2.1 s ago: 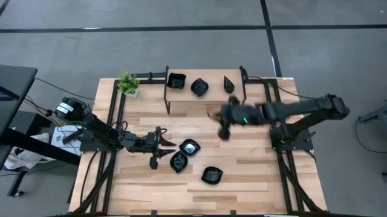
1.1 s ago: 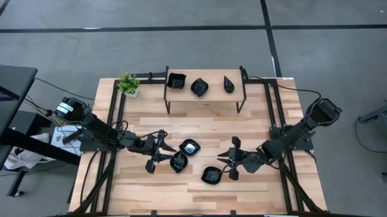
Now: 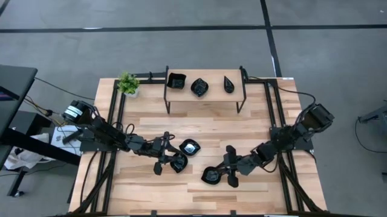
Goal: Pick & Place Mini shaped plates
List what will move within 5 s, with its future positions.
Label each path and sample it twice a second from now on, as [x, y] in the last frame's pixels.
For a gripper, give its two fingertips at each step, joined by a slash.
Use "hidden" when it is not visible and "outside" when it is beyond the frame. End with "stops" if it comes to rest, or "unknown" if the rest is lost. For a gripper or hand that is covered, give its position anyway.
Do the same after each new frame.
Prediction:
black leaf-shaped plate: [212, 175] [212, 175] [212, 175] [212, 175] [212, 175] [212, 175] [212, 175] [212, 175] [213, 175] [212, 162] [210, 145]
robot's right gripper: [216, 171]/[216, 168] [215, 171]/[215, 168] [214, 168]/[215, 166] [214, 170]/[214, 168] [213, 171]/[213, 165] [215, 173]/[215, 165] [215, 171]/[215, 167] [215, 170]/[215, 168] [214, 168]/[214, 168] [213, 166]/[213, 166] [209, 147]/[209, 147]

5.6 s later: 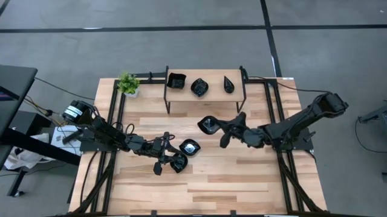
black leaf-shaped plate: [209, 125] [214, 117] [223, 123] [228, 128] [221, 115] [205, 88] [197, 82] [199, 82] [199, 85] stops
robot's right gripper: [217, 122]/[217, 122] [217, 114]/[217, 114] [237, 119]/[237, 119] [237, 128]/[237, 128] [231, 115]/[231, 115] [213, 88]/[213, 88] [203, 83]/[203, 83] [207, 83]/[207, 83] [206, 84]/[208, 84] [208, 83]/[210, 82] [211, 127]/[212, 124]

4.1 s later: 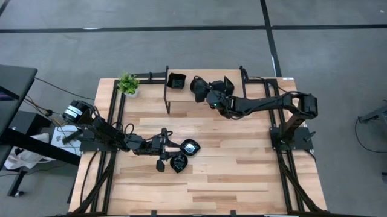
robot's left gripper: [182, 148]/[181, 152] [182, 148]/[181, 152] [182, 148]/[181, 153] [181, 153]/[180, 157] [179, 165]/[177, 170] [180, 158]/[178, 165] [172, 156]/[172, 162] [173, 153]/[173, 158] [174, 155]/[175, 160] [174, 157]/[174, 161] [174, 159]/[174, 160]
robot's right gripper: [206, 84]/[208, 84] [207, 86]/[210, 85] [215, 140]/[216, 137] [222, 161]/[223, 158] [221, 165]/[221, 163] stops

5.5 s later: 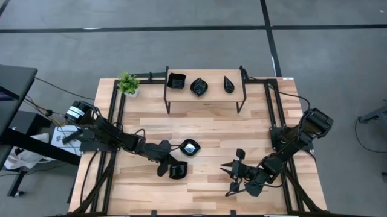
black leaf-shaped plate: [178, 170] [183, 141] [189, 101] [199, 88] stops
robot's left gripper: [177, 162]/[177, 162] [181, 141]/[181, 141] [179, 93]/[179, 93] [193, 84]/[193, 84] [191, 83]/[191, 83] [190, 81]/[190, 81] [189, 80]/[191, 82] [196, 114]/[196, 117] [181, 151]/[179, 155] [187, 153]/[185, 160] [188, 152]/[186, 158]

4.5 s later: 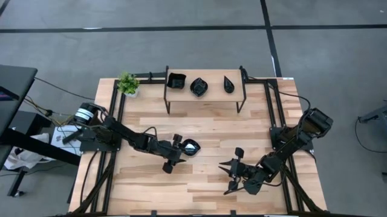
robot's left gripper: [187, 153]/[185, 160] [188, 152]/[186, 158] [186, 153]/[184, 159] [180, 149]/[179, 156] [168, 143]/[170, 148] [170, 151]/[171, 154] [176, 143]/[177, 146] [181, 129]/[182, 132] [175, 133]/[176, 136] [167, 151]/[168, 154] [172, 153]/[173, 156]

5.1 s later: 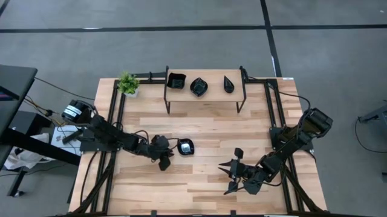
robot's left gripper: [172, 152]/[173, 155] [174, 153]/[175, 156] [174, 153]/[175, 156] [174, 155]/[174, 158] [174, 155]/[175, 158] [174, 155]/[175, 157] [174, 155]/[175, 158] [175, 152]/[176, 156] [178, 145]/[179, 150] [179, 135]/[180, 141] [179, 144]/[177, 150]

